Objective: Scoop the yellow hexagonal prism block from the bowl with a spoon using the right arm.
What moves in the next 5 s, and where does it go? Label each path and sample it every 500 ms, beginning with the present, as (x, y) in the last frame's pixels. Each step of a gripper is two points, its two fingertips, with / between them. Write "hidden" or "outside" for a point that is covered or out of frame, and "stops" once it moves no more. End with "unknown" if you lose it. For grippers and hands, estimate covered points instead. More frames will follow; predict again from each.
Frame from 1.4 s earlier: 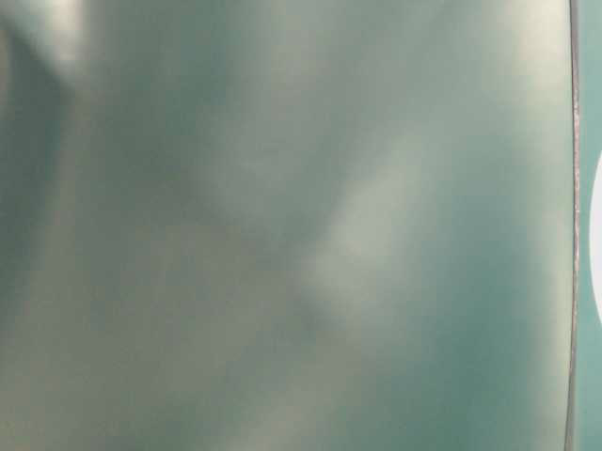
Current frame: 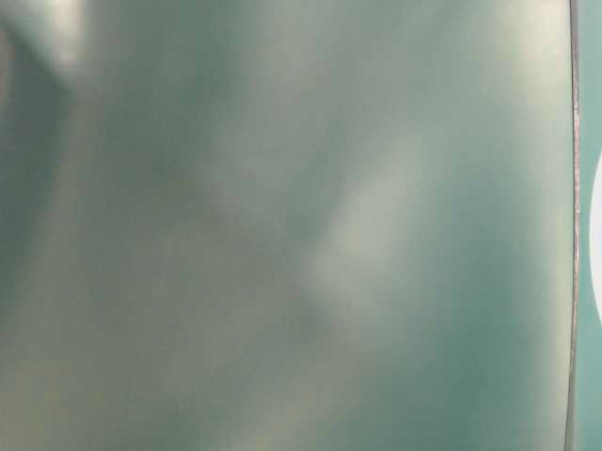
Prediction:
red plastic spoon: hidden hidden hidden hidden hidden hidden hidden hidden (545, 81) (563, 93) (580, 103)

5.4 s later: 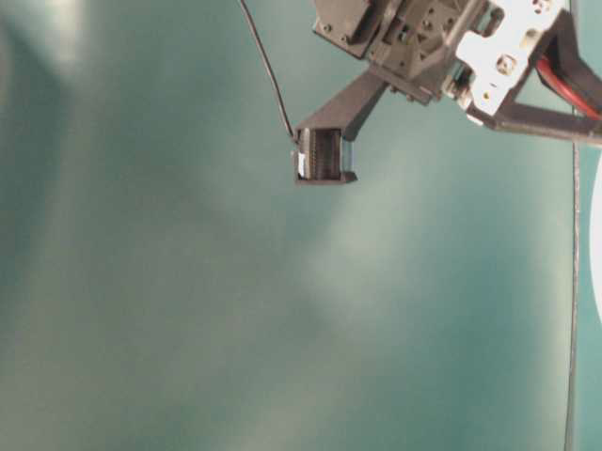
red plastic spoon: (593, 112) (588, 149) (583, 183) (577, 195) (570, 206) (570, 212) (574, 205) (577, 213) (577, 217) (490, 201) (381, 176)
black robot gripper: outside outside outside outside (582, 225)/(590, 215) (569, 220)/(578, 211) (581, 221)/(589, 210) (589, 232)/(596, 222) (588, 237)/(596, 226) (487, 199)/(496, 190) (363, 149)/(374, 141)

